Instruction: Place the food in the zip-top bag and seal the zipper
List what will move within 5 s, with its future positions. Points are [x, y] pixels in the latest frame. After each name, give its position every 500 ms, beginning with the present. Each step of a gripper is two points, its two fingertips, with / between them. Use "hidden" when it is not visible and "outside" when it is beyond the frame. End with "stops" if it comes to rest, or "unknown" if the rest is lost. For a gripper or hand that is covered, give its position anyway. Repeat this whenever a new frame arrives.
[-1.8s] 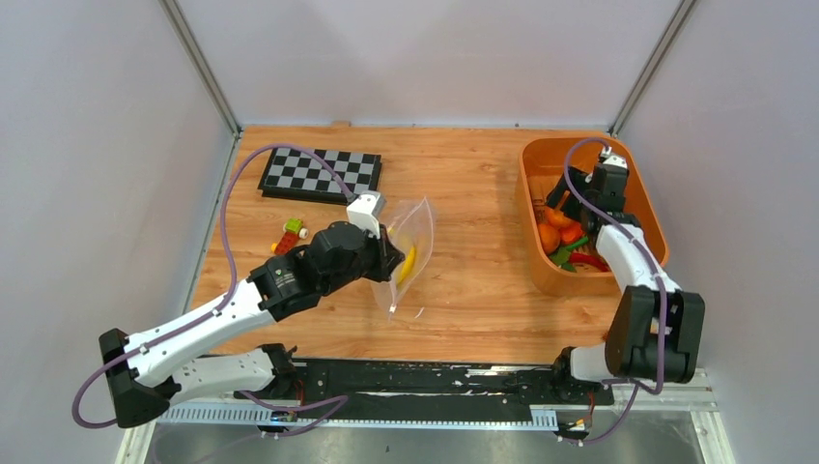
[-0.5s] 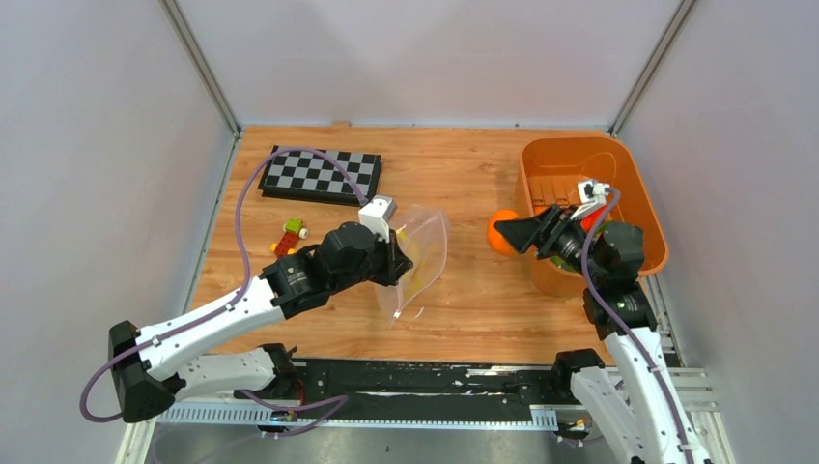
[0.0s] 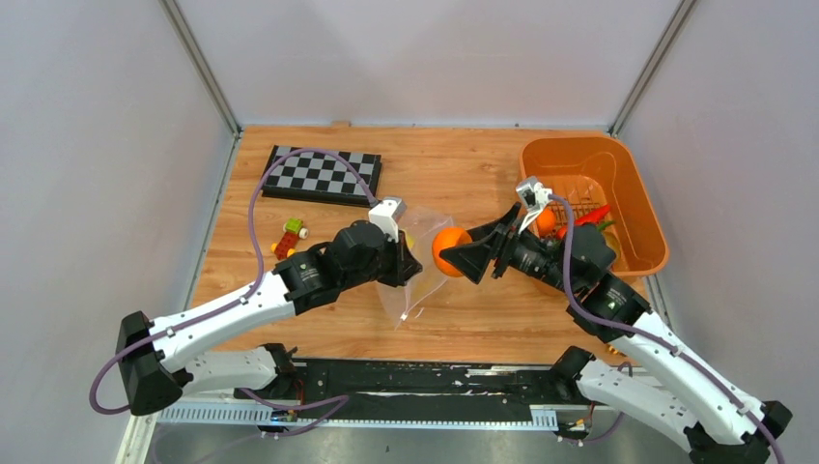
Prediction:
clear zip-top bag: [416, 263] [416, 264] [412, 268] [413, 269] [411, 265] [408, 263] [407, 263] [405, 262] [402, 261] stops
orange fruit: [452, 251] [434, 247] [442, 240] [442, 246] [388, 277] [386, 277] [385, 277] [384, 277] stops
orange plastic basket: [591, 213] [591, 213] [591, 213] [591, 213] [591, 213] [591, 213] [591, 213] [591, 213] [591, 213] [591, 213] [570, 219]
toy carrot with green leaves: [576, 229] [576, 229] [576, 229] [576, 229] [576, 229] [576, 229] [576, 229] [576, 229] [576, 229] [576, 229] [554, 237]
green and yellow mango: hidden [568, 267] [568, 267] [568, 267] hidden hidden hidden [568, 267] [568, 267] [568, 267] [542, 267]
red chili pepper: hidden [586, 260] [586, 260] [586, 260] [586, 260] [586, 260] [586, 260] hidden hidden [586, 260] [560, 264]
yellow banana: [406, 254] [408, 256] [398, 275] [406, 292] [404, 291] [403, 291] [403, 291] [402, 290] stops
round yellow fruit: hidden hidden [385, 282] [386, 295] [384, 298] stops
robot's left gripper: [420, 266]/[420, 266] [424, 266]/[424, 266] [425, 263]/[425, 263] [422, 256]/[422, 256] [417, 252]/[417, 252] [414, 251]/[414, 251] [415, 253]/[415, 253] [413, 252]/[413, 252] [406, 253]/[406, 253] stops
robot's right gripper: [441, 250]/[458, 234] [418, 250]/[448, 233] [426, 244]/[458, 228] [425, 249]/[460, 230] [440, 252]/[474, 228] [482, 237]/[522, 223] [508, 235]/[553, 231] [540, 209]/[591, 213] [565, 191]/[611, 199] [549, 222]/[579, 234] [474, 247]/[502, 246]

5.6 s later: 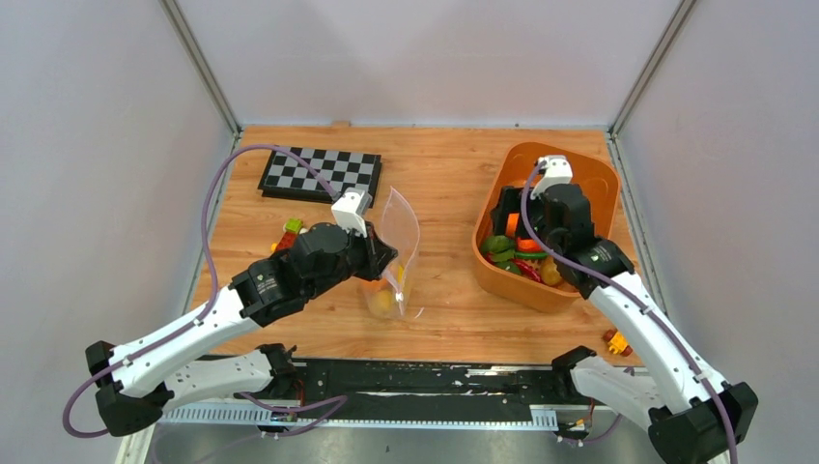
clear zip-top bag: [390, 258] [390, 258] [389, 258] [390, 258] [396, 262] [400, 266] [403, 271] stops
orange fruit: [514, 224] [512, 223] [511, 225] [511, 227] [515, 221] [488, 240] [437, 252] [428, 246] [429, 255] [422, 269] [411, 278]
yellow banana: [397, 283] [396, 283] [394, 282] [395, 282] [398, 285] [403, 287] [404, 291] [404, 297] stops
robot's left gripper: [396, 251]/[396, 251] [394, 252]/[394, 252] [391, 253]/[391, 253] [391, 254]/[391, 254] [399, 259]/[399, 259] [404, 263]/[404, 263] [414, 269]/[414, 269] [419, 271]/[419, 271] [415, 266]/[415, 266] stops
robot's right gripper: [493, 212]/[531, 211] [507, 213]/[543, 217] [497, 216]/[528, 220] [503, 220]/[528, 225] [506, 218]/[530, 222] [484, 239]/[499, 229] [417, 263]/[435, 242] [420, 247]/[447, 231] [419, 253]/[449, 233] [430, 253]/[462, 231] [470, 234]/[512, 226]

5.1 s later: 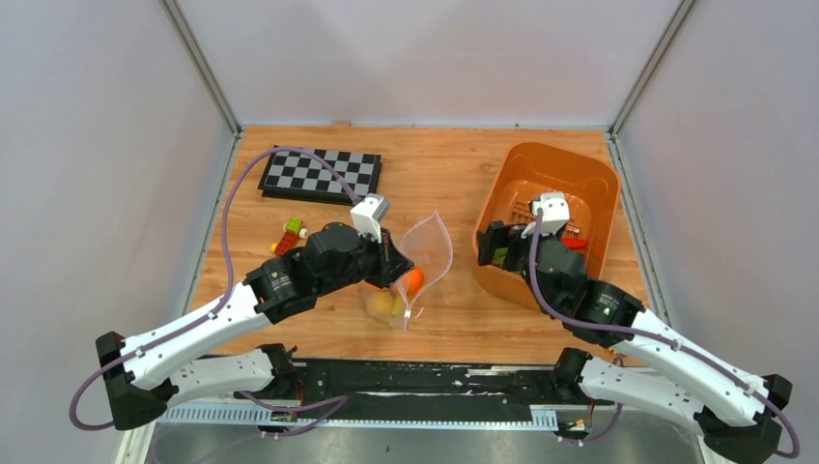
clear zip-top bag: [406, 272] [406, 272] [397, 266] [389, 261] [386, 261] stops
orange fruit: [409, 279] [409, 279] [401, 274] [393, 268] [396, 268] [398, 269] [397, 267] [393, 265] stops
orange plastic basket: [545, 226] [545, 226] [527, 240] [508, 255] [502, 260] stops
toy carrot with green leaves: [541, 245] [541, 245] [521, 259] [501, 273] [494, 278] [491, 277] [485, 276] [480, 275] [476, 272] stops
green and yellow mango: hidden [511, 269] [494, 287] [478, 306] [472, 311] stops
red chili pepper: hidden [532, 269] [515, 283] [497, 297] [491, 301] [490, 302] stops
robot's left gripper: [413, 263]/[413, 263] [412, 263]/[412, 263] [405, 260]/[405, 260] [385, 251]/[385, 251] [370, 259]/[370, 259] [359, 261]/[359, 261] [365, 259]/[365, 259] [363, 252]/[363, 252] [367, 249]/[367, 249] [374, 249]/[374, 249] [381, 249]/[381, 249]
robot's right gripper: [480, 231]/[523, 228] [509, 243]/[549, 246] [451, 293]/[477, 275] [458, 265]/[494, 248] [470, 266]/[507, 263] [485, 271]/[521, 281] [479, 260]/[501, 277] [479, 255]/[496, 263] [472, 254]/[487, 256] [473, 250]/[482, 250] [477, 244]/[508, 253]

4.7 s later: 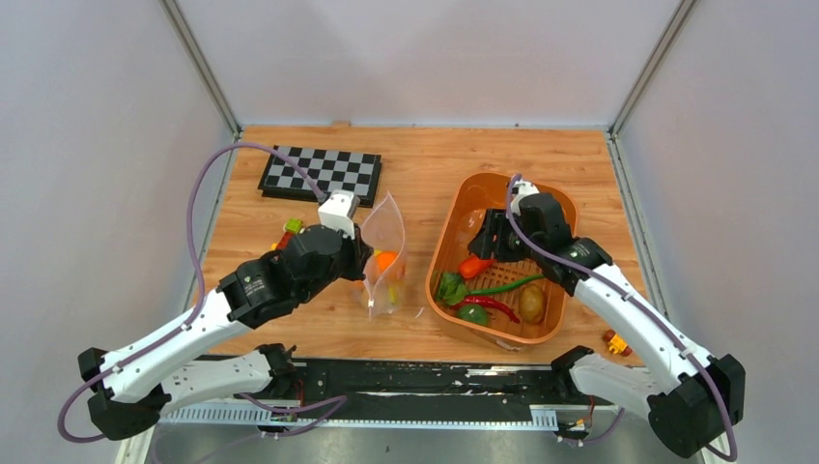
clear zip-top bag: [381, 258] [384, 258] [385, 259] [388, 261] [390, 262] stops
orange fruit: [388, 264] [392, 265] [394, 265] [396, 267] [397, 268] [401, 269] stops
toy carrot with green leaves: [472, 269] [473, 268] [476, 268] [473, 255] [471, 242] [461, 230] [444, 230] [426, 230] [409, 232] [403, 250] [398, 268]
round yellow fruit: [370, 295] [371, 296] [372, 297] [373, 297] [373, 297] [376, 298] [380, 299] [383, 300] stops
robot's left gripper: [372, 248]/[372, 248] [380, 248]/[380, 248] [380, 246]/[380, 246] [379, 245]/[379, 245] [387, 247]/[387, 247] [403, 254]/[403, 254] [405, 252]/[405, 252] [400, 246]/[400, 246] [393, 240]/[393, 240] [388, 238]/[388, 238] [385, 240]/[385, 240]
robot's right gripper: [470, 246]/[488, 246] [481, 244]/[510, 255] [484, 248]/[498, 253] [486, 235]/[498, 239] [481, 205]/[492, 207] [451, 180]/[463, 175] [418, 152]/[432, 147] [408, 191]/[420, 183] [394, 219]/[410, 204] [408, 218]/[417, 210] [451, 212]/[468, 207]

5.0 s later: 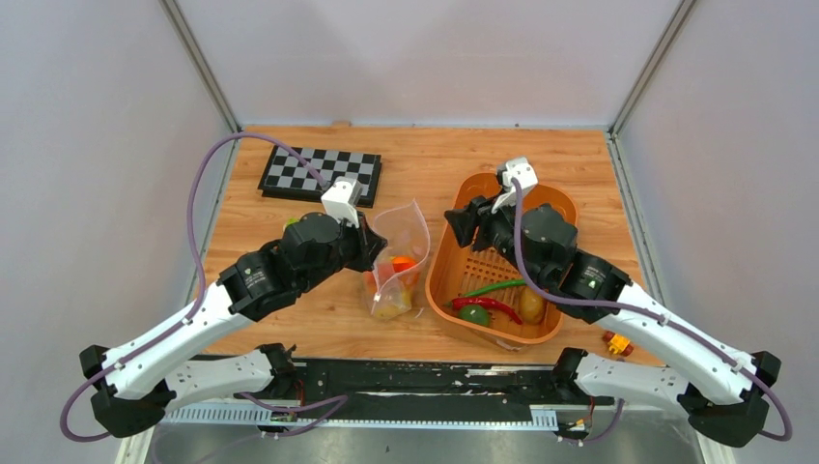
green and yellow mango: [473, 314] [473, 314] [473, 314] [472, 315] [468, 317] [464, 317] [462, 312] [460, 308] stops
red chili pepper: [485, 305] [485, 305] [485, 305] [484, 305] [479, 306] [475, 303] [473, 292] [470, 281] [470, 279] [469, 273] [465, 265]
green chili pepper: [499, 286] [499, 286] [499, 286] [499, 286] hidden hidden hidden [496, 270] hidden hidden [494, 245]
robot's right gripper: [448, 211]/[464, 206] [477, 266]/[506, 266] [478, 292]/[513, 291] [482, 305]/[519, 305] [476, 307]/[511, 308] [476, 305]/[500, 304] [482, 264]/[491, 265] [472, 257]/[491, 256] [452, 273]/[477, 277] [458, 282]/[482, 298] [468, 279]/[476, 285]

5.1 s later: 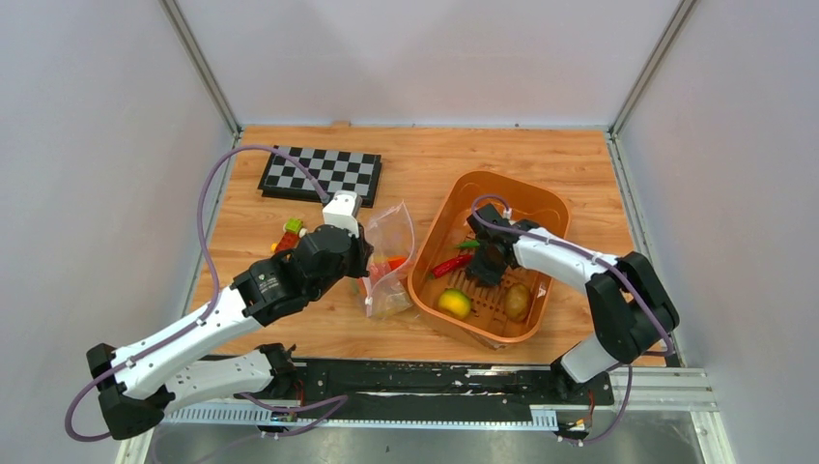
brown potato: [517, 301] [516, 302] [508, 306] [504, 315] [500, 323] [504, 325] [508, 326] [511, 320] [500, 285] hidden [394, 227]
robot's right gripper: [470, 277]/[478, 282] [472, 266]/[503, 268] [493, 291]/[526, 287] [503, 306]/[528, 301] [505, 293]/[514, 291] [490, 295]/[526, 288] [491, 329]/[526, 321] [499, 336]/[526, 329] [482, 280]/[510, 274] [446, 227]/[471, 223] [386, 236]/[407, 221]

